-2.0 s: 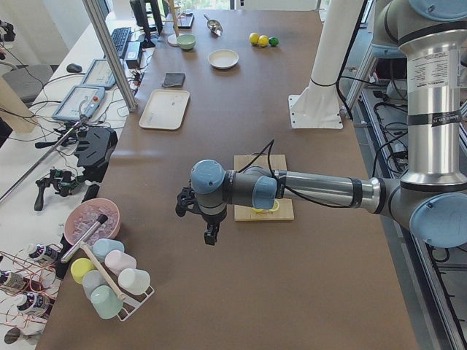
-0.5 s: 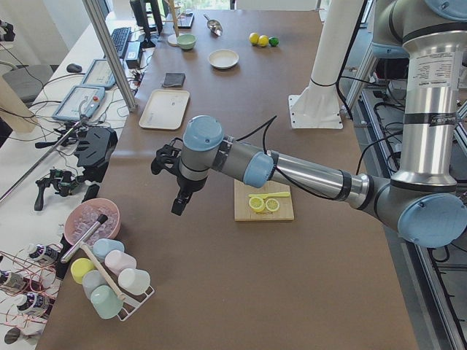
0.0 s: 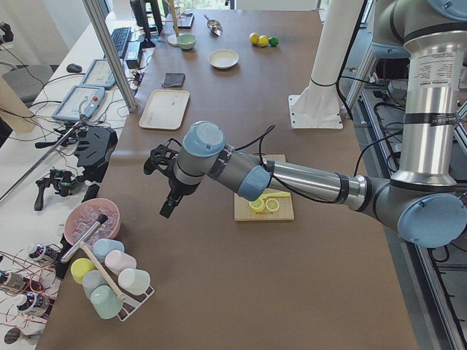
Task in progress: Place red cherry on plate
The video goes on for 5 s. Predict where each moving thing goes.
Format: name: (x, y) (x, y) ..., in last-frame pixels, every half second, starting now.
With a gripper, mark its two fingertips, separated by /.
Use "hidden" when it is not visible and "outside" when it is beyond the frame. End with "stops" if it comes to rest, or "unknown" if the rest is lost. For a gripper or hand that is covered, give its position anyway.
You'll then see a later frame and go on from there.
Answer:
cream round plate: (223, 59) (223, 59) (223, 59) (223, 60) (224, 71) (225, 86) (227, 101) (228, 108) (228, 113) stops
robot's left gripper: (166, 214)/(181, 191) (167, 212)/(181, 190) (167, 212)/(181, 190) (167, 212)/(181, 190) (167, 212)/(181, 190) (166, 212)/(181, 189) (166, 211)/(180, 189) (166, 210)/(180, 188) (177, 195)/(189, 172) (210, 172)/(216, 151) (236, 171)/(239, 152)
robot's right gripper: (227, 6)/outside (225, 30)/(225, 24) (225, 50)/(226, 45) (226, 54)/(227, 52) (224, 54)/(224, 53) (220, 68)/(220, 67) (230, 92)/(230, 92) (233, 99)/(233, 99) (221, 88)/(224, 84) (210, 49)/(214, 43) (213, 26)/(214, 19)

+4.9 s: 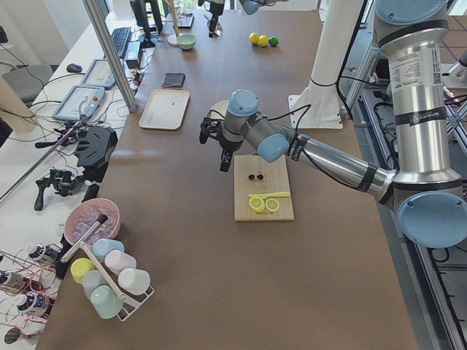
dark red cherry: (251, 176) (251, 176) (251, 176) (251, 176) (251, 176) (250, 173) (239, 146) (227, 120) stops
dark red cherry: (260, 176) (260, 176) hidden hidden hidden (257, 172) (246, 143) (234, 114) stops
robot's left gripper: (231, 170)/(234, 150) (246, 178)/(249, 160) (251, 185)/(255, 169) (258, 182)/(260, 173) (260, 181)/(262, 173) (260, 175)/(260, 174) (251, 152)/(251, 151) (236, 119)/(236, 118) (232, 111)/(233, 108) (228, 115)/(230, 101) (207, 125)/(212, 111)
robot's right gripper: (212, 30)/(213, 24) (217, 14)/(216, 7) (222, 9)/(220, 3) (222, 9)/(221, 2) (222, 9)/(221, 2) (222, 8)/(221, 2) (223, 8)/(222, 2) (226, 8)/(225, 2) (230, 10)/(230, 3) (232, 11)/(232, 5) (236, 9)/(235, 3)

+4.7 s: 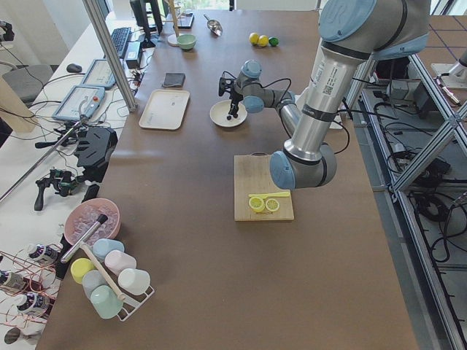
robot's left gripper: (220, 118)/(222, 103) (191, 140)/(199, 125) (179, 202)/(191, 182) (201, 251)/(208, 224) (214, 257)/(218, 229) stops

